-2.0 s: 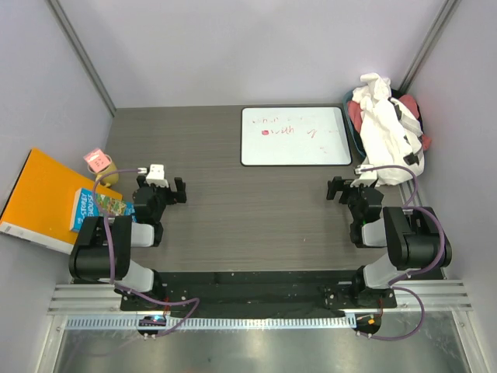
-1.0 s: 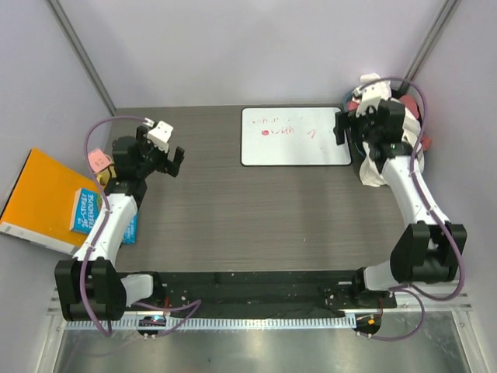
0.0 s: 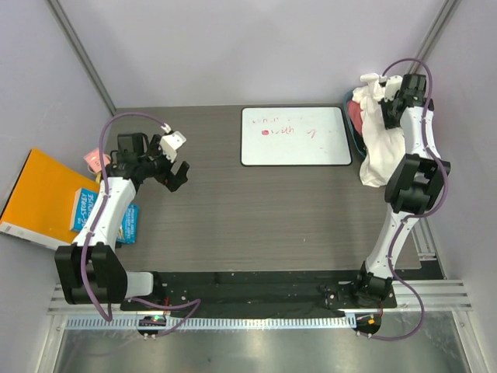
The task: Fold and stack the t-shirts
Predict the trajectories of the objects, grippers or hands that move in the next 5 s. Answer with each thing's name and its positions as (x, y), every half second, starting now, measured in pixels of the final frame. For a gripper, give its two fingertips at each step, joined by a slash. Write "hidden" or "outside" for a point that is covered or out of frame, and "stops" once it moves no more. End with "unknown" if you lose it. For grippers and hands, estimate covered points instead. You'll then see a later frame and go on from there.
white printed t-shirt: (388, 134) (384, 124) (311, 97) (320, 186) (320, 189) (320, 189) (320, 189) (320, 189) (318, 187) (309, 180) (306, 179)
robot's left gripper: (169, 160)/(187, 179) (169, 152)/(188, 171) (171, 142)/(190, 160) (177, 138)/(195, 156) (233, 159)/(238, 182) (269, 183)/(267, 206) (280, 199)/(276, 224) (289, 201)/(284, 225) (285, 209)/(285, 210) (245, 139)/(245, 139) (236, 138)/(236, 138)
robot's right gripper: (387, 126)/(387, 126) (374, 89)/(374, 89) (353, 48)/(353, 48) (335, 149)/(346, 127) (342, 155)/(355, 131) (347, 150)/(364, 128) (342, 148)/(360, 128) (343, 152)/(362, 133) (343, 149)/(362, 130) (333, 165)/(349, 146) (323, 187)/(338, 173)

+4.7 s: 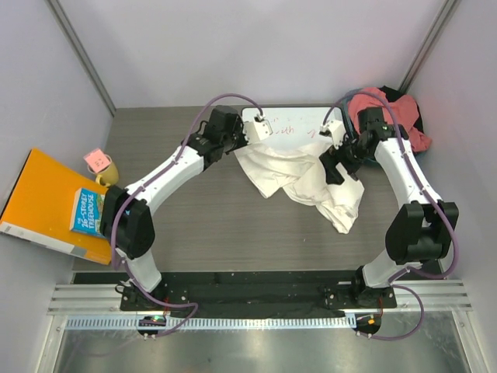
white printed t-shirt: (306, 178) (305, 179) (305, 179) (303, 177) (302, 177) (301, 177) (301, 177) (301, 177) (301, 177) (294, 169) (279, 134)
robot's left gripper: (236, 135)/(237, 135) (236, 139)/(236, 139) (233, 139)/(233, 139) (229, 141)/(229, 141) (226, 149)/(226, 149) (226, 149)/(226, 149) (226, 149)/(226, 149) (226, 147)/(226, 147) (226, 146)/(226, 147) (216, 128)/(216, 128) (183, 51)/(183, 52)
robot's right gripper: (327, 182)/(342, 166) (320, 178)/(337, 165) (326, 164)/(327, 163) (315, 136)/(324, 127) (316, 150)/(329, 141) (312, 169)/(322, 164) (322, 161)/(332, 158) (319, 168)/(326, 165) (322, 163)/(322, 163) (331, 121)/(331, 121) (368, 39)/(368, 39)

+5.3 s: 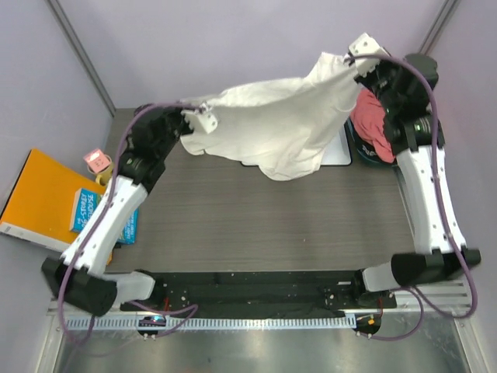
white printed t-shirt: (281, 120) (273, 159) (255, 162) (258, 107) (258, 152) (252, 169) (252, 175) (250, 185) stops
robot's left gripper: (180, 102)/(180, 102) (162, 120)/(162, 120) (182, 116)/(182, 116) (145, 51)/(145, 51) (173, 173)/(174, 174) (173, 214)/(173, 214) (168, 223)/(168, 223) (164, 240)/(164, 241) (171, 188)/(168, 214) (178, 174)/(178, 182) (179, 178)/(179, 182)
robot's right gripper: (377, 58)/(377, 58) (381, 63)/(381, 63) (342, 72)/(342, 72) outside (333, 175)/(333, 175) (334, 197)/(334, 197) (344, 223)/(344, 223) (349, 234)/(349, 234) (326, 188)/(333, 163) (310, 141)/(323, 131) (295, 151)/(304, 145)

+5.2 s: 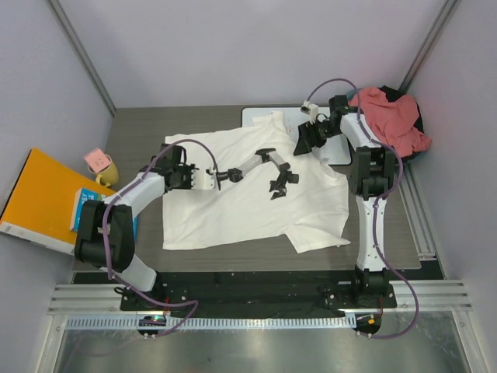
robot's left gripper: (182, 176)/(182, 179) (188, 178)/(188, 179) (186, 195)/(186, 195) (188, 195)/(188, 195) (188, 192)/(188, 193) (190, 189)/(190, 189) (193, 189)/(193, 189) (194, 188)/(194, 188) (194, 184)/(194, 184) (194, 181)/(194, 181) (194, 180)/(194, 180)
robot's right gripper: (294, 155)/(303, 149) (305, 145)/(305, 145) (292, 134)/(292, 134) (298, 135)/(308, 126) (291, 156)/(299, 149) (294, 154)/(294, 154) (265, 169)/(265, 166) (269, 163)/(274, 150) (289, 138)/(298, 136) (283, 144)/(286, 143) (288, 140)/(288, 140)

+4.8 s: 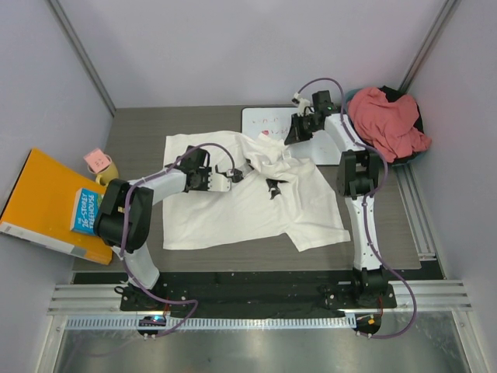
white printed t-shirt: (248, 193) (252, 181) (256, 167) (256, 167) (256, 166) (256, 166) (256, 166) (256, 166) (256, 166) (263, 149) (267, 125)
blue Treehouse book: (104, 216) (104, 216) (104, 216) (104, 216) (104, 216) (105, 216) (105, 216) (105, 216) (106, 216) (112, 217) (131, 219)
robot's left gripper: (194, 180)/(194, 180) (196, 181)/(196, 181) (199, 181)/(199, 181) (194, 182)/(193, 185) (185, 198)/(181, 218) (185, 202)/(179, 222) (183, 204)/(177, 223) (185, 212)/(179, 232) (184, 217)/(183, 220) (185, 188)/(185, 188) (170, 133)/(170, 133)
robot's right gripper: (285, 144)/(285, 144) (291, 103)/(291, 103) (274, 86)/(284, 71) (317, 110)/(331, 89) (329, 208)/(327, 185) (344, 244)/(336, 221) (336, 241)/(332, 222) (334, 236)/(333, 224) (334, 230)/(333, 224) (331, 185)/(331, 185) (348, 86)/(348, 86)

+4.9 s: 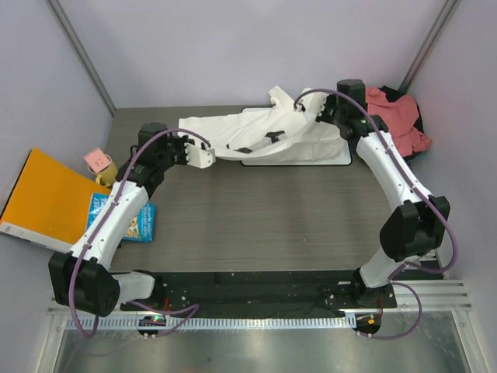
white printed t-shirt: (270, 133) (258, 106) (256, 94) (233, 56) (238, 63) (252, 131) (254, 180) (254, 176) (253, 173) (251, 181) (247, 194)
blue Treehouse book: (120, 218) (159, 222) stops
robot's left gripper: (177, 138)/(177, 138) (123, 81)/(123, 82) (91, 40)/(91, 41) (121, 39)/(121, 39) (99, 44)/(99, 44) (149, 197)/(149, 197) (152, 235)/(152, 236) (151, 223)/(151, 223) (152, 187)/(152, 188) (153, 225)/(153, 225) (156, 214)/(149, 242)
robot's right gripper: (337, 106)/(337, 106) (408, 18)/(408, 18) outside outside (420, 1)/(420, 1) (352, 198)/(352, 198) (356, 216)/(356, 216) (355, 217)/(355, 217) (356, 196)/(356, 196) (356, 221)/(356, 220) (354, 216)/(353, 200)

